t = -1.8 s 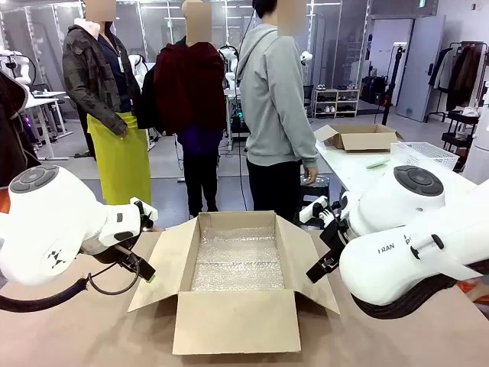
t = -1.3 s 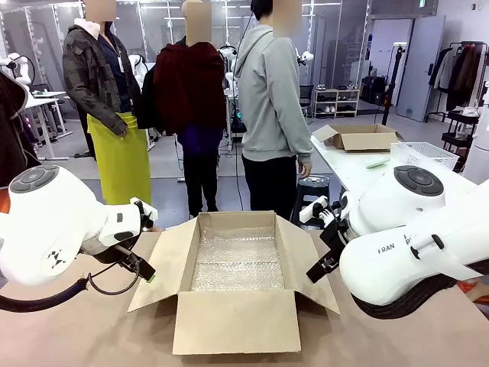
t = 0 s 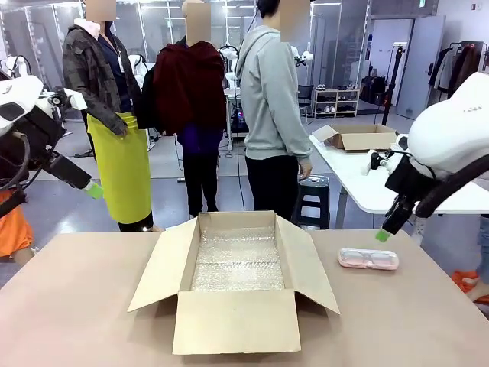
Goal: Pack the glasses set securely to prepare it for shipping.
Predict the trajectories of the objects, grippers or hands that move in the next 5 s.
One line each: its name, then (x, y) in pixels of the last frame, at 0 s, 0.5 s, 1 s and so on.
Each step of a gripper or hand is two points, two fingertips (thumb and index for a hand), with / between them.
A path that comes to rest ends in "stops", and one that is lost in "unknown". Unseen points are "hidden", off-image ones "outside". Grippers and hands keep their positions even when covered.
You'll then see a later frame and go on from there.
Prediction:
pink glasses case with clear lid: (368, 259) (368, 259) (368, 259) (368, 259) (368, 259) (368, 259) (368, 260) (369, 256) (367, 239) (363, 224) (361, 223)
green glasses case with clear lid: hidden hidden hidden (370, 155) (359, 144) hidden hidden hidden (336, 116) (332, 116) (338, 117)
hand on the left: (302, 174)/(299, 180) (344, 149)/(342, 158) (370, 147)/(369, 157) (384, 149)/(383, 160) outside outside (406, 118)/(409, 125) (358, 108)/(360, 115) (338, 110)/(343, 115) (335, 112)/(340, 118) (343, 120)/(348, 125)
hand on the right: outside outside outside (349, 159)/(358, 160) outside outside outside outside outside outside (330, 110)/(335, 111)
robot's right gripper: (389, 220)/(379, 239) (389, 219)/(379, 238) (386, 235)/(389, 254) (385, 244)/(390, 261) (375, 247)/(381, 263) (370, 252)/(377, 270) (368, 257)/(373, 272) (370, 256)/(374, 268) (369, 233)/(374, 244) (361, 222)/(366, 234) (362, 221)/(366, 233)

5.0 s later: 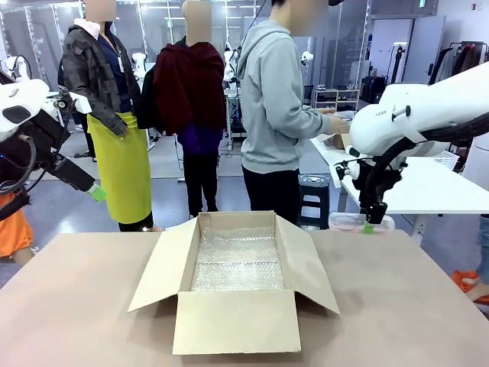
pink glasses case with clear lid: (361, 223) (317, 207) (259, 207) (242, 224) (239, 241) (239, 253) stops
hand on the left: (343, 120)/(348, 125) (329, 120)/(334, 126) outside outside outside outside outside outside outside outside (293, 160)/(296, 165)
hand on the right: (330, 110)/(335, 111) outside outside outside outside outside (323, 124)/(329, 127) (317, 127)/(323, 130) outside outside outside
robot's right gripper: (362, 221)/(366, 233) (310, 195)/(317, 206) (259, 204)/(262, 215) (245, 223)/(247, 233) (241, 242)/(241, 253) (241, 242)/(242, 259) (242, 239)/(243, 257) (242, 239)/(243, 257) (242, 239)/(243, 256) (253, 208)/(255, 226) (296, 200)/(290, 221)

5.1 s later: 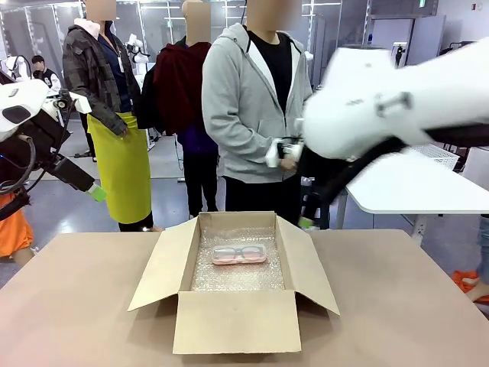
green glasses case with clear lid: hidden (322, 149) (321, 137) (320, 137) (318, 139) (316, 147) (315, 148) stops
hand on the left: (293, 160)/(296, 165) (316, 152)/(322, 160) (317, 145)/(325, 151) (316, 146)/(323, 152) (315, 149)/(321, 156) (314, 157)/(318, 163) (313, 157)/(317, 163) stops
hand on the right: outside (328, 140)/(335, 151) (316, 133)/(332, 133) (313, 132)/(330, 133) (311, 133)/(328, 135) (311, 138)/(325, 145) (310, 139)/(324, 146) stops
robot's right gripper: (313, 204)/(304, 226) (394, 236)/(371, 256) (409, 227)/(384, 244) stops

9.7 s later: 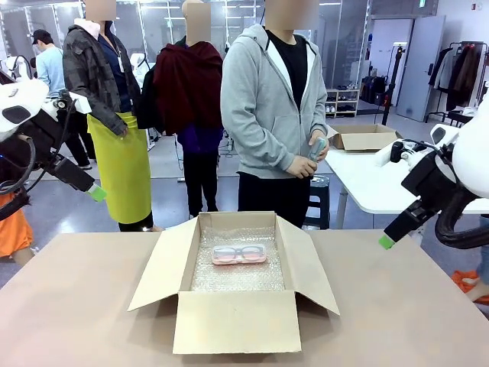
green glasses case with clear lid: (316, 151) (317, 151) (319, 151) (321, 151) (330, 154) (331, 179) (338, 232) (362, 261) (371, 270) stops
hand on the left: (313, 159)/(317, 167) (313, 159)/(318, 167) (315, 159)/(319, 166) (317, 158)/(321, 165) (322, 157)/(326, 164) (321, 170)/(320, 186) (338, 210)/(328, 228) (355, 226)/(360, 239) (345, 210)/(351, 219) (299, 217)/(298, 226) (301, 217)/(299, 227)
hand on the right: (311, 142)/(325, 150) (313, 142)/(327, 151) (314, 142)/(329, 151) (317, 142)/(331, 151) (328, 144)/(342, 152) (332, 154)/(338, 161) (337, 157)/(342, 163) (334, 165)/(338, 172) (332, 177)/(337, 183) (317, 183)/(320, 190) (316, 179)/(318, 187)
robot's right gripper: (408, 227)/(383, 244) (408, 227)/(383, 244) (408, 227)/(383, 244) (408, 227)/(383, 244) (408, 227)/(383, 244) (408, 227)/(383, 244) (408, 227)/(383, 244) (408, 227)/(383, 244) (410, 228)/(384, 243) (416, 233)/(386, 237) (409, 237)/(378, 236)

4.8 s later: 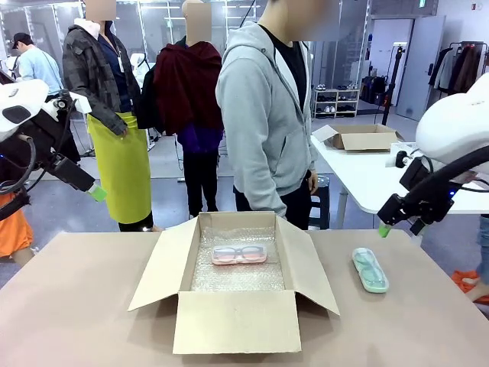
green glasses case with clear lid: (371, 270) (371, 270) (371, 270) (371, 270) (371, 270) (371, 270) (371, 270) (374, 270) (377, 254) (381, 233) (381, 228)
hand on the left: (285, 219)/(281, 229) (325, 214)/(325, 225) (362, 174)/(366, 183) (350, 173)/(348, 182) (338, 153)/(338, 161) outside outside (384, 173)/(387, 182) (380, 176)/(382, 185) (375, 180)/(376, 189) (377, 175)/(379, 183)
hand on the right: (312, 186)/(313, 193) (323, 170)/(326, 177) (334, 143)/(339, 149) (332, 151)/(338, 160) (327, 169)/(327, 177) (330, 178)/(332, 184) outside outside outside outside outside
robot's right gripper: (413, 235)/(381, 235) (402, 238)/(370, 236) (399, 242)/(366, 240) (394, 254)/(361, 254) (391, 263)/(358, 262) (389, 269)/(356, 268) (388, 275)/(359, 275) (380, 278)/(365, 278) (384, 272)/(362, 272) (393, 241)/(369, 241) (393, 233)/(369, 233)

